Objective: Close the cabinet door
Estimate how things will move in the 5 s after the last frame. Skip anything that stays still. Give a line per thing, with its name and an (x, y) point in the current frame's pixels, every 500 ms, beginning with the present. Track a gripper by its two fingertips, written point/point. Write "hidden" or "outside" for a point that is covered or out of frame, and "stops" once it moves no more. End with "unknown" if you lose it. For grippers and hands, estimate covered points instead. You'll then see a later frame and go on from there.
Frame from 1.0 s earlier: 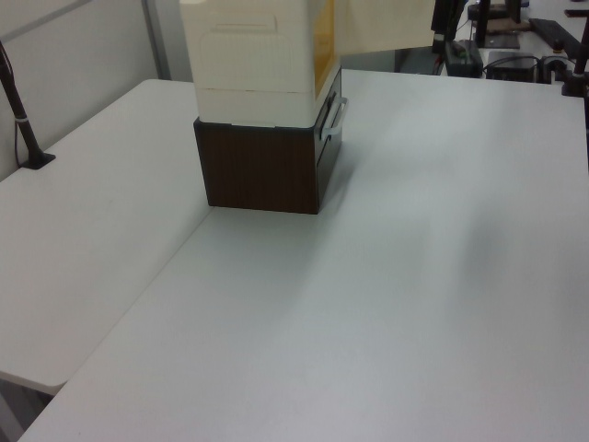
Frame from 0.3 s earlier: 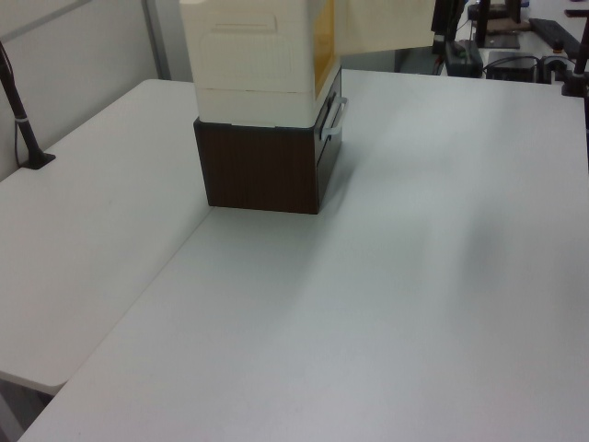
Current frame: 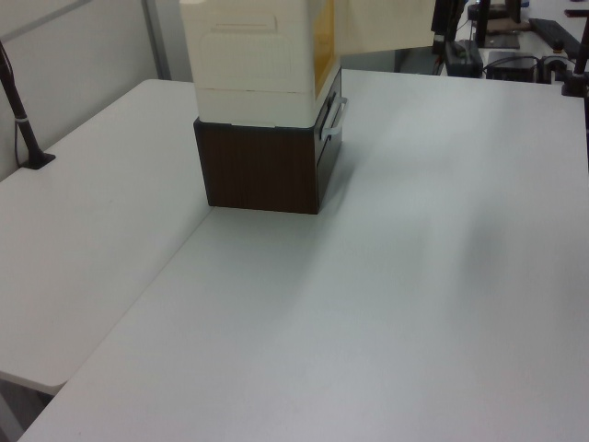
cream cabinet door: (393, 15) (393, 15) (393, 15) (393, 15) (393, 15) (393, 15) (393, 15) (395, 18) (393, 24) (382, 32) (365, 36)
gripper: (448, 42)/(437, 55) (453, 32)/(444, 46) (467, 10)/(460, 17) outside outside outside outside outside (401, 10)/(401, 10) (385, 17)/(385, 17) (359, 12)/(359, 12)

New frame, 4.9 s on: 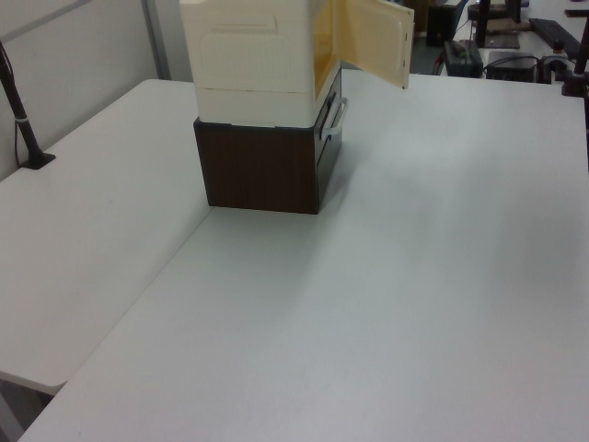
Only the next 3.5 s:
cream cabinet door: (373, 35) (347, 40) (326, 44) stops
gripper: (368, 12)/(367, 12) (342, 14)/(342, 14) (328, 12)/(328, 12) (330, 20)/(330, 20) (362, 53)/(359, 53) (434, 40)/(419, 46) (462, 24)/(448, 33) (455, 28)/(442, 38)

